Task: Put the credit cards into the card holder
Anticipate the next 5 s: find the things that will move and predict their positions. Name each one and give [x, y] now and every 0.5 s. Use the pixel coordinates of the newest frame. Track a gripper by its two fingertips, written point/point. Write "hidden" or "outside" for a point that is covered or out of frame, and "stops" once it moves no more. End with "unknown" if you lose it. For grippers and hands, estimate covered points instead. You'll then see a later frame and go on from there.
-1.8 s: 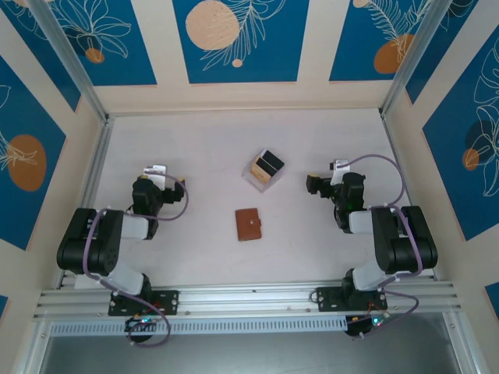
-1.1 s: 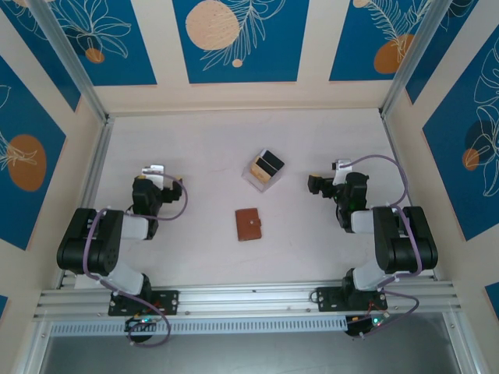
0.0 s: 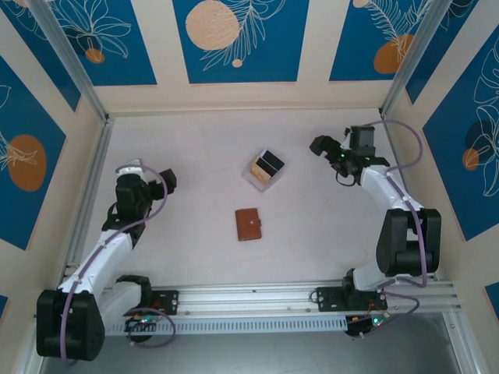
robot's left gripper: [143, 180]/[168, 172] [203, 196]/[224, 196] [231, 210]/[242, 210] [236, 214]/[243, 214] stops
robot's right gripper: [314, 146]/[333, 161] [277, 165]/[294, 168] [264, 211]/[278, 208] [252, 220]/[264, 217] [246, 221]/[258, 218] [247, 222]/[257, 219] [258, 220]/[258, 220] [270, 222]/[281, 221] [253, 208]/[255, 208] [265, 217]/[266, 217] [258, 219]/[265, 219]

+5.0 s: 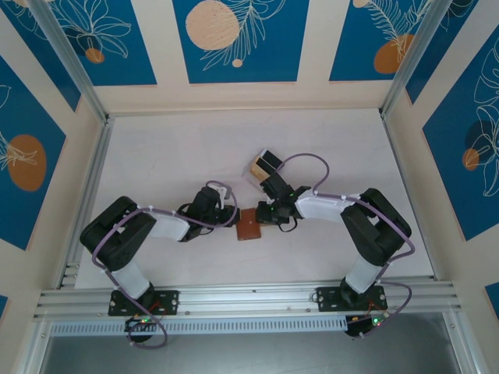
brown leather card holder: [248, 224] [247, 225] [249, 228] [250, 230] [249, 231] [248, 232] [245, 233] [243, 235] [247, 234] [253, 232] [252, 233]
robot's left gripper: [237, 214]/[240, 214] [237, 214]/[242, 214] [236, 218]/[246, 217] [238, 220]/[251, 217] [236, 218]/[250, 213] [229, 219]/[245, 214] [222, 213]/[233, 207] [223, 238]/[224, 238] [233, 248]/[233, 248] [245, 242]/[245, 242] [230, 231]/[230, 231]
robot's right gripper: [258, 219]/[265, 219] [255, 220]/[265, 221] [252, 220]/[261, 222] [250, 216]/[258, 219] [247, 212]/[254, 215] [244, 214]/[248, 216] [241, 218]/[245, 220] [241, 219]/[245, 221] [240, 221]/[245, 223] [240, 223]/[246, 226] [239, 228]/[245, 231]

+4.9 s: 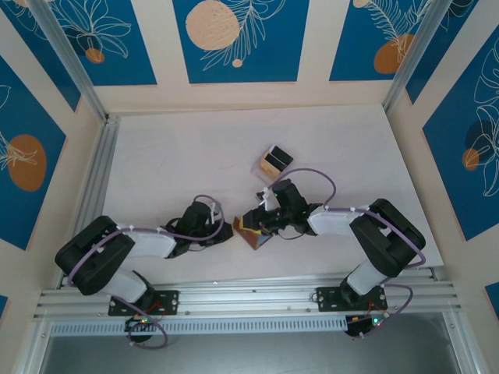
brown leather card holder: [253, 232] [251, 234] [248, 235] [245, 236] [241, 238] [233, 242] [225, 245] [225, 244] [228, 242] [234, 241] [242, 239]
robot's left gripper: [234, 231]/[234, 231] [223, 231]/[223, 231] [218, 231]/[218, 231] [211, 228]/[211, 228] [195, 227]/[198, 226] [191, 228]/[194, 226] [191, 231]/[194, 229] [196, 231]/[200, 230] [205, 229]/[208, 228] [211, 232]/[214, 232] [213, 249]/[215, 249]
robot's right gripper: [240, 226]/[245, 229] [237, 230]/[243, 233] [233, 231]/[239, 233] [230, 232]/[238, 234] [222, 232]/[232, 234] [214, 240]/[221, 240] [206, 249]/[218, 248] [204, 243]/[217, 244] [206, 240]/[219, 243] [217, 234]/[230, 238] [223, 222]/[236, 227]

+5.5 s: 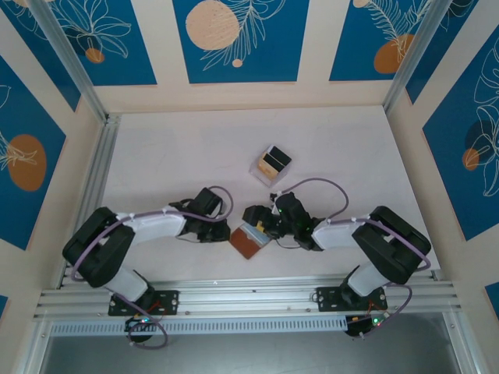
brown leather card holder: [253, 237] [260, 233] [267, 229] [274, 224] [276, 227] [288, 231] [287, 230] [282, 231] [277, 232] stops
robot's left gripper: [226, 238]/[228, 237] [243, 205]/[246, 205] [242, 208]/[245, 208] [257, 226]/[259, 226] [248, 234]/[250, 234] [247, 235]/[249, 234] [271, 213]/[274, 213] [277, 228]/[279, 229] [268, 231]/[270, 231] [264, 232]/[265, 233] [263, 233]/[265, 233]
robot's right gripper: [244, 217]/[258, 225] [257, 210]/[268, 223] [259, 208]/[272, 221] [253, 203]/[266, 217] [263, 210]/[278, 222] [276, 216]/[296, 222] [294, 216]/[308, 220] [296, 216]/[310, 221] [286, 219]/[301, 221] [277, 219]/[292, 219] [279, 222]/[290, 222]

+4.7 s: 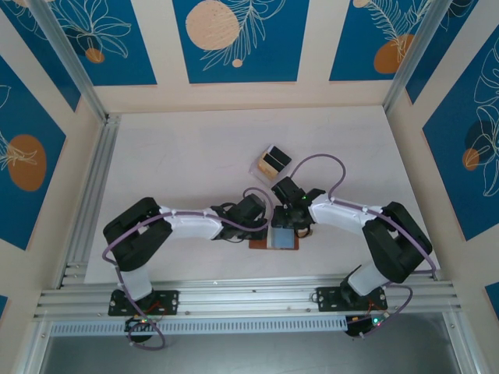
brown leather card holder: [274, 235] [274, 235] [273, 235] [271, 235] [269, 235] [266, 236] [264, 236] [261, 234] stops
robot's left gripper: [263, 232]/[265, 233] [263, 233]/[265, 233] [263, 232]/[264, 233] [262, 232]/[264, 233] [255, 234]/[259, 234] [248, 234]/[252, 234] [250, 238]/[250, 238] [233, 238]/[237, 238] [224, 237]/[235, 238] [229, 231]/[238, 232] [228, 232]/[236, 232]
robot's right gripper: [277, 221]/[291, 222] [280, 222]/[288, 222] [286, 222]/[287, 222] [273, 222]/[274, 222] [264, 222]/[273, 224] [262, 222]/[270, 224] [254, 226]/[264, 228] [241, 223]/[253, 227] [236, 219]/[251, 225] [236, 219]/[252, 225] [238, 206]/[257, 211]

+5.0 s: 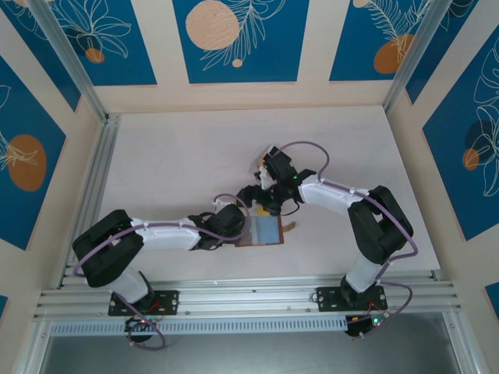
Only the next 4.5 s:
robot's right gripper: [238, 206]/[257, 212] [270, 155]/[287, 159] [288, 153]/[299, 155] [285, 153]/[294, 154] [284, 157]/[291, 157] [283, 158]/[289, 158] stops

